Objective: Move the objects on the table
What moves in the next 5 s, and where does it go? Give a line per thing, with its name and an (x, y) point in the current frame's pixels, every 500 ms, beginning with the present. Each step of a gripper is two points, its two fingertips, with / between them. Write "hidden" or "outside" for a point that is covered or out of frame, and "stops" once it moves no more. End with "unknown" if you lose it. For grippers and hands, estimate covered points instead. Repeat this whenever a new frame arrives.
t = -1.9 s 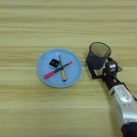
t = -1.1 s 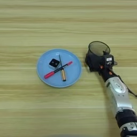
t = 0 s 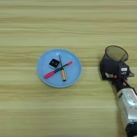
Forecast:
black robot gripper: (100, 61)/(122, 60) (102, 63)/(124, 61) (103, 68)/(125, 64) (108, 75)/(130, 74) (102, 75)/(123, 71) (87, 67)/(107, 60) (74, 58)/(92, 50) (70, 60)/(87, 48) (70, 60)/(86, 46) (67, 64)/(79, 47) (69, 67)/(78, 48)

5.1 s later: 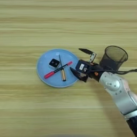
blue plate: (59, 68) (60, 68) (60, 68) (59, 67) (58, 67) (57, 67) (56, 68) (57, 68) (59, 71) stops
red and black marker: (58, 70) (58, 70) (60, 70) (59, 70) (58, 70) (55, 70) (52, 68) (54, 65) (57, 64) (60, 54) (70, 55)
black and silver cube camera: (54, 64) (55, 63) (55, 63) (54, 63) (53, 63) (52, 64) (52, 64) (52, 65) (54, 67) stops
yellow-handled screwdriver: (62, 70) (63, 69) (63, 69) (62, 69) (61, 69) (61, 69) (60, 70) (61, 70) (63, 72) stops
black robot gripper: (70, 67)/(79, 49) (68, 70)/(76, 52) (64, 69)/(72, 51) (63, 70)/(70, 54) (62, 70)/(68, 56) (62, 70)/(65, 61) (62, 70)/(63, 66) (62, 70)/(63, 67) (66, 70)/(67, 67) (67, 62)/(69, 59) (76, 64)/(78, 61)

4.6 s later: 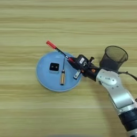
red and black marker: (60, 52) (72, 56) (84, 60) (93, 64) (93, 64) stops
black robot gripper: (67, 60)/(69, 57) (78, 65)/(80, 62) (89, 70)/(91, 67) (96, 74)/(100, 71) (91, 75)/(98, 69) (85, 77)/(97, 67) (77, 75)/(91, 62) (62, 73)/(76, 58) (51, 73)/(64, 57) (50, 74)/(62, 60) (48, 76)/(60, 62)

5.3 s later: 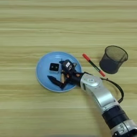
black and silver cube camera: (54, 68) (54, 68) (54, 67) (53, 65) (57, 61) (70, 55) (83, 59) (88, 66) (90, 69) (90, 70) (89, 71)
black robot gripper: (47, 76)/(59, 62) (47, 74)/(58, 62) (48, 72)/(57, 62) (50, 70)/(57, 62) (54, 65)/(61, 57) (66, 60)/(74, 53) (79, 63)/(88, 56) (84, 69)/(94, 64) (86, 73)/(96, 67) (85, 75)/(96, 67) (84, 76)/(96, 67)

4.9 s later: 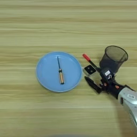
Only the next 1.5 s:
black robot gripper: (85, 76)/(96, 68) (82, 75)/(96, 63) (77, 74)/(92, 60) (62, 76)/(76, 60)

